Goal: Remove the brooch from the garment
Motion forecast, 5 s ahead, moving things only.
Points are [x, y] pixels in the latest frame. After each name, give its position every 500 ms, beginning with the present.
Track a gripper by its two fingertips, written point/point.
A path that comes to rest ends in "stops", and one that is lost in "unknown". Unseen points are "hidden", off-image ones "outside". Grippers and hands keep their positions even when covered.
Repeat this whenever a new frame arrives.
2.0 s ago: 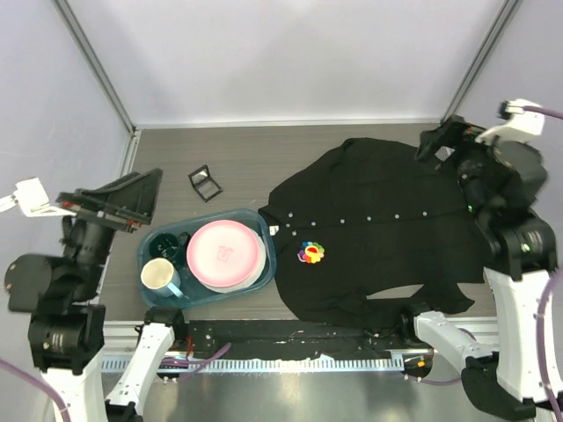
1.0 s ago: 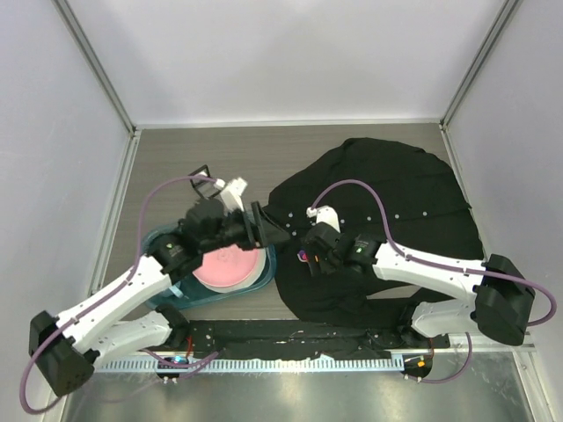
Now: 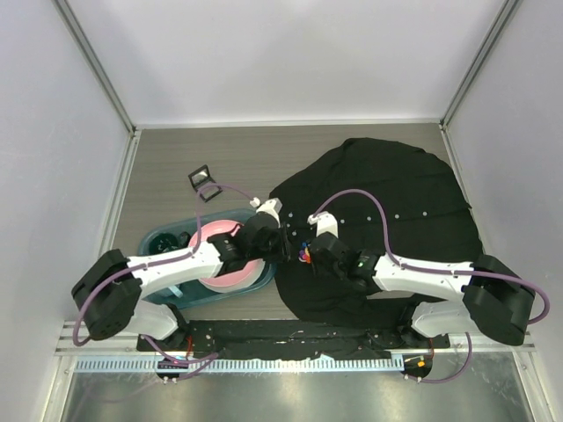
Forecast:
teal plastic tray: [207, 258] [207, 258] [193, 258] [182, 258] stops
pink plate: [223, 253] [223, 253] [210, 256] [200, 256] stops
white plate: [230, 259] [230, 259] [216, 262] [205, 262] stops
light blue mug with cream interior: [161, 277] [161, 277] [146, 276] hidden hidden hidden hidden [129, 275] stops
dark green mug: [167, 248] hidden [156, 246] [144, 245] stops
robot's left gripper: [293, 254]/[298, 253] [298, 249]/[298, 249] [276, 253]/[276, 253] [271, 258]/[279, 257] [282, 252]/[292, 250] [285, 258]/[295, 257] [293, 252]/[304, 251] [299, 244]/[314, 239] [310, 242]/[312, 241] [308, 245]/[308, 245] [308, 246]/[308, 246]
robot's right gripper: [312, 260]/[322, 256] [306, 261]/[322, 255] [306, 261]/[322, 254] [306, 260]/[321, 253] [307, 262]/[322, 254] [311, 253]/[314, 252] [316, 252]/[317, 252] [320, 251]/[321, 251] [318, 252]/[320, 251] [311, 258]/[322, 253] [302, 258]/[319, 250]

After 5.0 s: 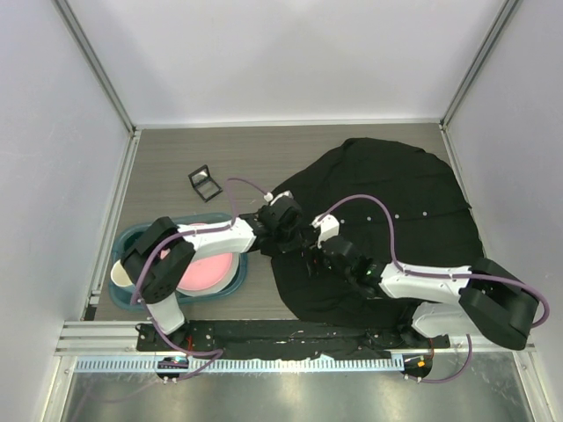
rainbow flower brooch: [310, 249] [313, 244] [318, 257] [321, 260] stops
robot's left gripper: [308, 247]/[308, 247] [311, 240]/[312, 240] [315, 249]/[320, 250] [325, 252]/[338, 255] [328, 263]/[345, 266] [317, 261]/[337, 265] [309, 265]/[324, 269] [307, 263]/[317, 266] [304, 271]/[320, 267] [317, 271]/[324, 264] [315, 269]/[319, 266]
robot's right gripper: [302, 259]/[319, 251] [311, 250]/[328, 249] [341, 254]/[356, 259] [347, 254]/[363, 259] [346, 251]/[361, 257] [336, 249]/[352, 256] [327, 257]/[341, 264] [327, 254]/[335, 258] [329, 265]/[332, 267] [325, 266]/[327, 267] [323, 264]/[326, 266]

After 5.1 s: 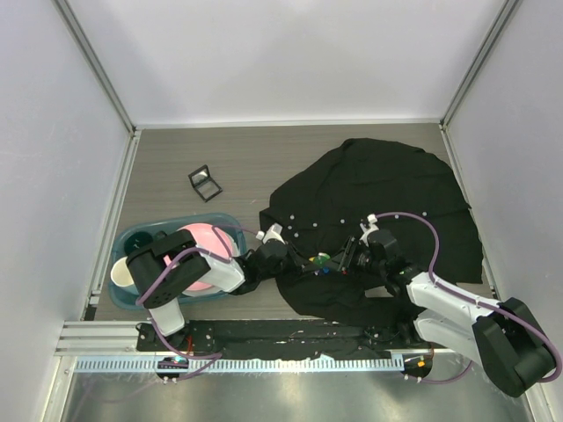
robot's right gripper: [323, 264]/[328, 267] [319, 258]/[329, 263] [321, 254]/[334, 260] [322, 256]/[333, 264] [321, 260]/[330, 269] [321, 254]/[327, 262] [319, 254]/[325, 260] [318, 254]/[323, 259] [319, 257]/[322, 259] [319, 256]/[321, 258] [317, 251]/[323, 256]

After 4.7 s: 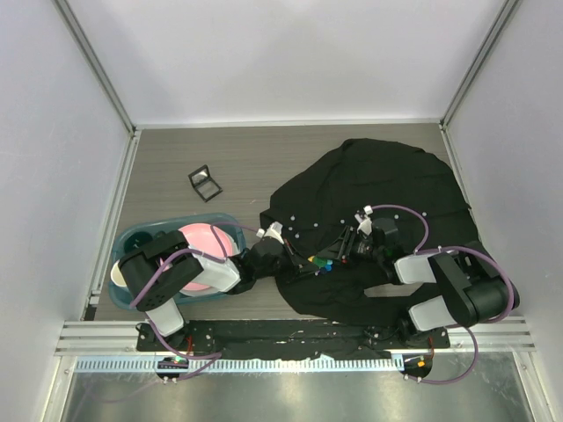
rainbow flower brooch: [321, 264] [321, 263] [323, 263] [324, 263] [318, 253] [314, 248] [313, 247] [312, 246] [311, 244] [310, 246] [310, 248]
robot's left gripper: [317, 268]/[317, 268] [317, 268]/[317, 268] [320, 267]/[321, 267] [321, 267]/[321, 267] [315, 254]/[315, 254] [313, 252]/[313, 252] [313, 248]/[313, 248] [302, 244]/[307, 240] [299, 271]/[299, 271] [306, 283]/[306, 283] [307, 291]/[307, 291]
robot's right gripper: [318, 255]/[322, 258] [317, 249]/[326, 255] [320, 257]/[334, 263] [325, 257]/[341, 261] [311, 266]/[328, 260] [313, 258]/[331, 251] [314, 252]/[321, 247] [317, 247]/[321, 245] [315, 239]/[316, 238] [308, 239]/[308, 239] [305, 240]/[316, 239]

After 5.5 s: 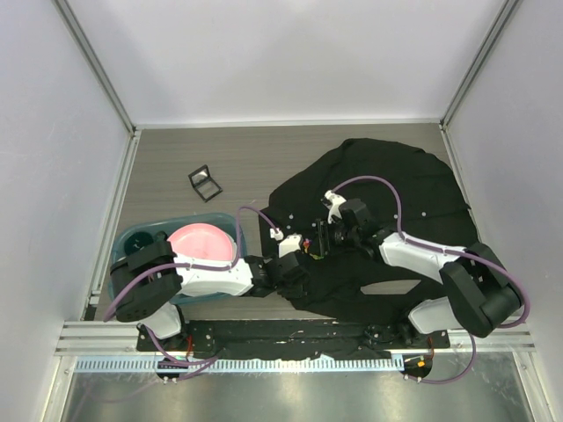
rainbow flower brooch: [311, 250] [311, 250] [312, 253] [311, 255] [310, 260] [310, 265] [312, 254] [309, 231] [293, 237] stops
robot's left gripper: [305, 291]/[305, 291] [305, 291]/[305, 291] [299, 293]/[303, 293] [289, 249]/[290, 249] [288, 248]/[288, 248] [287, 250]/[287, 250] [283, 247]/[287, 247] [277, 233]/[294, 227] [274, 246]/[284, 229] [282, 243]/[287, 230] [288, 238]/[288, 238]
robot's right gripper: [308, 249]/[317, 247] [309, 249]/[312, 249] [311, 252]/[313, 252] [311, 254]/[313, 254] [308, 259]/[310, 259] [308, 275]/[310, 276] [312, 262]/[314, 262] [307, 229]/[309, 227] [286, 239]/[288, 236] [289, 242]/[291, 239] [290, 244]/[297, 235]

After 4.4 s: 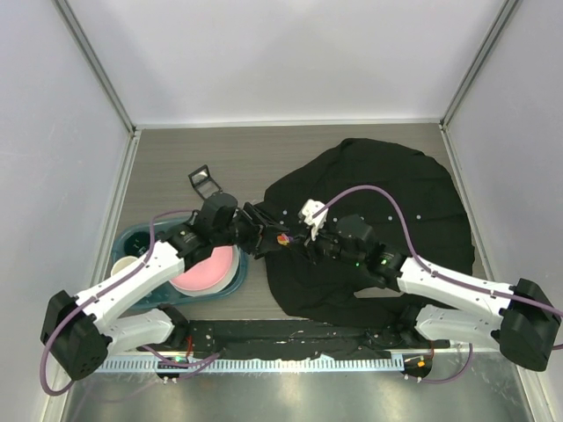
rainbow flower brooch: [286, 239] [290, 237] [290, 236] [292, 240] [295, 245] [295, 245] [294, 245] [293, 246] [290, 254] [289, 258] [289, 259]
robot's left gripper: [280, 244]/[287, 230] [288, 238]/[288, 238] [283, 234]/[283, 234] [288, 243]/[288, 243] [288, 243]/[288, 243] [288, 243]/[288, 243] [288, 244]/[288, 244] stops
robot's right gripper: [289, 242]/[291, 239] [291, 243]/[295, 236] [302, 251]/[319, 239] [303, 249]/[321, 242] [307, 238]/[317, 237] [299, 237]/[306, 236] [295, 239]/[300, 238] [296, 238]/[297, 237] [293, 242]/[293, 242] [292, 247]/[292, 247] [292, 247]/[292, 247]

